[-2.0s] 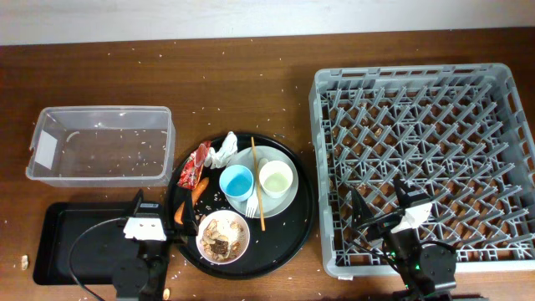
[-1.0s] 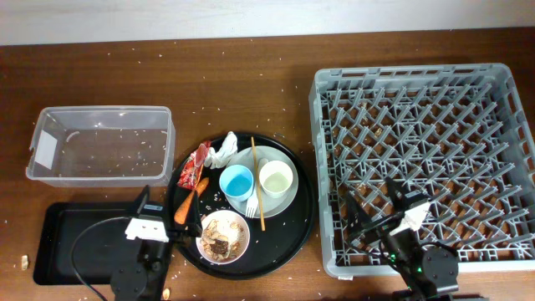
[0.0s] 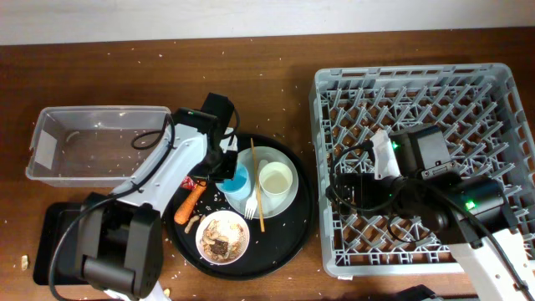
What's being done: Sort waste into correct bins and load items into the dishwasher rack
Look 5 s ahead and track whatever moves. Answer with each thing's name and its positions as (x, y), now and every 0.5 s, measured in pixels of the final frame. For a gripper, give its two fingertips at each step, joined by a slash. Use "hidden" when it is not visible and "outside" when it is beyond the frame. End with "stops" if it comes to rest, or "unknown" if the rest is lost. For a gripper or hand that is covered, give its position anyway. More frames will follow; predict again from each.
blue cup: (235, 181) (257, 143) (312, 149) (313, 156) (450, 188) (450, 213) (450, 218) stops
white cup: (276, 178) (273, 180) (273, 180) (273, 180) (273, 180) (273, 180) (273, 184) (273, 188) (274, 188) (275, 189) hidden
wooden chopstick: (257, 184) (255, 186) (255, 186) (255, 186) (255, 186) (255, 186) (248, 188) (240, 191) stops
white plastic fork: (256, 189) (253, 191) (253, 191) (253, 191) (253, 191) (253, 191) (249, 189) (242, 186) stops
robot's left gripper: (217, 179)/(220, 179) (267, 126)/(267, 126) (298, 147)/(298, 147) (305, 153)/(305, 153) (291, 144)/(308, 157) (274, 151)/(299, 163) (234, 150)/(258, 156) (251, 175)/(260, 177) (248, 179)/(265, 183) (274, 197)/(274, 197) (271, 188)/(271, 188)
robot's right gripper: (328, 194)/(369, 192) (327, 192)/(360, 171) (313, 179)/(337, 151) (321, 181)/(330, 159) (436, 205)/(461, 218) (445, 193)/(487, 220) (423, 208)/(470, 229) (421, 207)/(469, 228) (421, 209)/(468, 230) (421, 209)/(468, 230) (405, 208)/(451, 219)

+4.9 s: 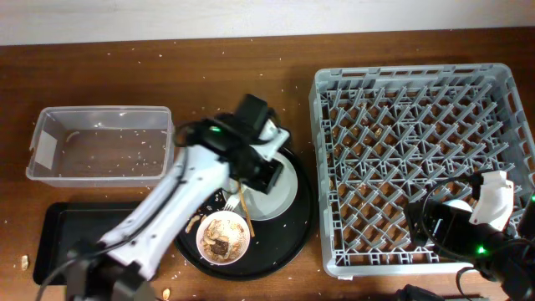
white cup: hidden hidden (268, 179) (289, 161) (314, 157) (332, 173) (341, 167) (347, 151) (417, 172) (502, 211) hidden
robot's left gripper: (267, 178)/(267, 178) (249, 178)/(266, 184) (234, 173)/(247, 176) (251, 179)/(251, 179) (305, 159)/(305, 159) (319, 163)/(319, 163) (329, 146)/(329, 146) (333, 136)/(333, 136) (308, 114)/(325, 126) (302, 123)/(321, 133) (207, 152)/(247, 155)
robot's right gripper: (406, 208)/(451, 220) (405, 209)/(451, 220) (405, 209)/(451, 220) (402, 211)/(446, 220) (358, 204)/(365, 175) (351, 191)/(350, 165) (350, 195)/(350, 168) (351, 184)/(352, 159) (403, 157)/(419, 162) (494, 204)/(510, 234) (406, 195)/(454, 202)

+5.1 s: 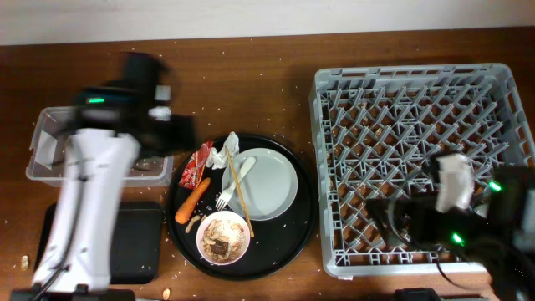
wooden chopstick: (240, 191) (240, 191) (242, 191) (338, 146) (334, 150) (334, 150) (336, 155) stops
white plastic fork: (236, 183) (236, 183) (236, 183) (236, 183) (236, 183) (238, 183) (310, 150) hidden (339, 151) stops
grey plate: (260, 184) (260, 184) (260, 184) (260, 184) (260, 184) (260, 184) (257, 182) (257, 182) (258, 185) hidden (439, 134)
robot's left gripper: (163, 153)/(208, 146) (65, 182)/(107, 150) stops
robot's right gripper: (373, 204)/(415, 199) (231, 186)/(256, 178) (239, 198)/(242, 197) (334, 141)/(339, 141) (232, 182)/(249, 183) (233, 184)/(244, 185) (307, 140)/(307, 140) (292, 162)/(311, 158) (284, 203)/(293, 204) (318, 159)/(318, 159) (494, 115)/(494, 115)

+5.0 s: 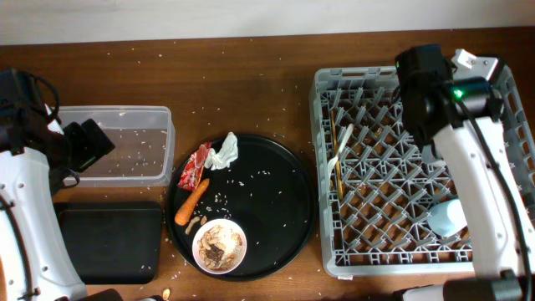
grey plate: (439, 134) (420, 124) (410, 122) stops
crumpled white napkin: (222, 151) (222, 151) (222, 151) (222, 151) (222, 152) (191, 150) (140, 145) (148, 148) (148, 148) hidden hidden
red wrapper: (194, 166) (194, 166) (194, 166) (194, 166) (194, 166) (194, 166) (194, 166) (192, 169) (125, 158) (120, 158) (116, 159)
carrot: (191, 201) (191, 201) (191, 201) (191, 201) (191, 201) (191, 201) (191, 201) (191, 201) (191, 201) (182, 198) (173, 195)
robot's left gripper: (65, 182)/(107, 150) (65, 182)/(107, 150) (65, 182)/(107, 150) (66, 176)/(107, 144) (200, 138)/(231, 141) (228, 148)/(228, 148) (123, 123)/(145, 118) (189, 159)/(207, 160) (112, 137)/(142, 126) (185, 198)/(209, 199) (184, 192)/(190, 193)
robot's right gripper: (494, 115)/(494, 115) (454, 89)/(454, 88) (397, 100)/(445, 80) (336, 159)/(391, 149) (361, 162)/(419, 155) (372, 164)/(431, 158) (409, 194)/(467, 186) (409, 201)/(468, 193) stops

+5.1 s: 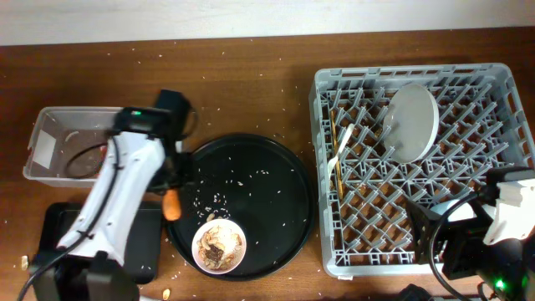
carrot: (171, 195) (132, 235) (109, 259) stops
pink bowl: (219, 246) (219, 246) (217, 241) (181, 224) (126, 206) (173, 169) (297, 134) (371, 150) (393, 146) (365, 104) (351, 131)
rice and food scraps: (219, 248) (219, 248) (217, 244) (183, 240) (134, 243) stops
robot's left gripper: (170, 188)/(176, 188) (119, 234)/(129, 211) (233, 232)/(247, 236) (194, 190)/(194, 190) (122, 194)/(122, 194) (182, 204)/(182, 204) (353, 137)/(353, 137) (364, 149)/(369, 153) (376, 146)/(387, 165) (393, 133)/(393, 133) (371, 87)/(371, 87)
robot's right gripper: (408, 204)/(466, 195) (408, 204)/(466, 195) (408, 204)/(466, 195) (408, 204)/(466, 195) (408, 201)/(467, 193) (409, 200)/(467, 192) (408, 200)/(467, 192) (405, 207)/(463, 197) (405, 209)/(462, 199) (406, 214)/(464, 204) (402, 220)/(458, 209)

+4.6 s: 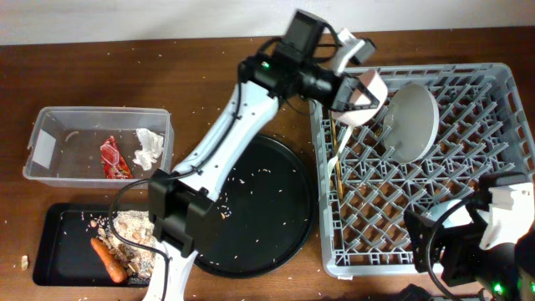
pink bowl: (361, 99) (349, 136) (315, 146) (329, 149) (370, 160) (377, 163) (378, 168) (380, 168) (375, 155) (366, 139) (360, 138)
robot's left gripper: (382, 108)/(382, 108) (375, 111)/(375, 111) (262, 150)/(262, 150) (348, 160)/(348, 160) (370, 150)/(370, 149) (337, 135)/(342, 129) (104, 149)/(157, 137) stops
robot's right gripper: (406, 214)/(464, 204) (402, 221)/(458, 209) (402, 221)/(458, 210) (401, 222)/(457, 210) (400, 223)/(455, 211) (396, 214)/(450, 203) (390, 179)/(417, 195) (402, 161)/(414, 165) (422, 162)/(422, 162) (382, 132)/(383, 132) (377, 134)/(377, 134)

